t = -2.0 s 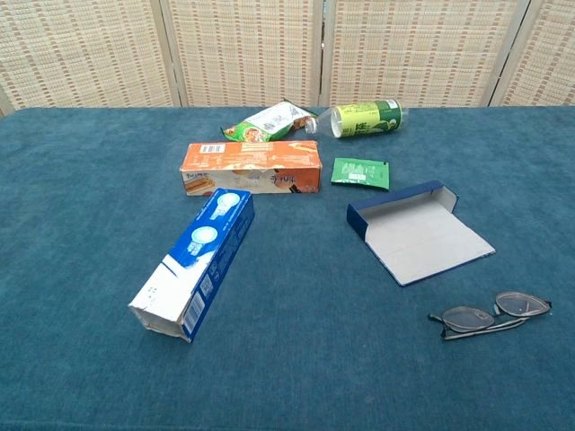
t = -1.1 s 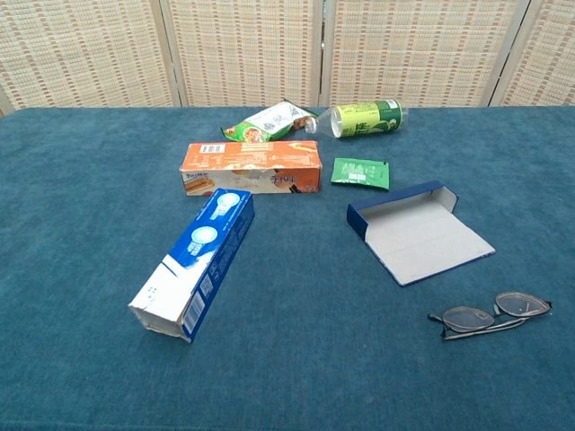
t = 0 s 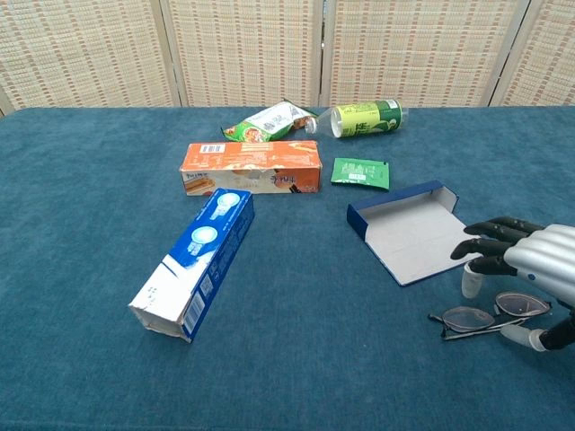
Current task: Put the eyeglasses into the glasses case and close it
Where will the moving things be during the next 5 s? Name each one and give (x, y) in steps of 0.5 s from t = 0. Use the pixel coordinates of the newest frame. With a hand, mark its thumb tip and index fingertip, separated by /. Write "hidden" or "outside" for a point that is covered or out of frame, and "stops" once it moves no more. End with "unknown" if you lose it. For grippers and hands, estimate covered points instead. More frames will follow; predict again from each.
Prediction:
thin-framed eyeglasses: (491, 315) (484, 313) (470, 254) (444, 230) (427, 236) (418, 232) (408, 219) (402, 212) stops
silver and black robot hand: (503, 330)/(470, 295) (482, 320)/(464, 304) (468, 255)/(452, 247) (448, 233)/(425, 208) (448, 242)/(401, 171) (420, 237)/(373, 161) (400, 222)/(357, 150) (406, 218)/(362, 149) (429, 229)/(381, 160) (469, 255)/(422, 191) (487, 257)/(436, 185)

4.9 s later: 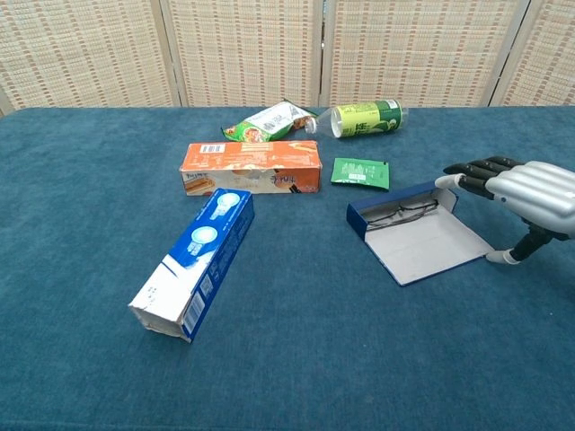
thin-framed eyeglasses: (402, 215) (401, 215) (398, 214) (379, 206) (361, 199) (363, 201) (375, 210) (402, 226) hidden hidden hidden
dark blue glasses case: (418, 231) (417, 231) (414, 230) (392, 218) (372, 205) (373, 205) (386, 212) (411, 224) (408, 218) stops
silver and black robot hand: (488, 257)/(437, 184) (485, 259)/(433, 187) (482, 257)/(430, 185) (456, 239)/(412, 178) (429, 224)/(401, 190) (414, 220)/(403, 204) (428, 229)/(426, 218) (459, 227)/(458, 220) (445, 207)/(429, 191) (424, 194)/(387, 145) (440, 225)/(397, 172)

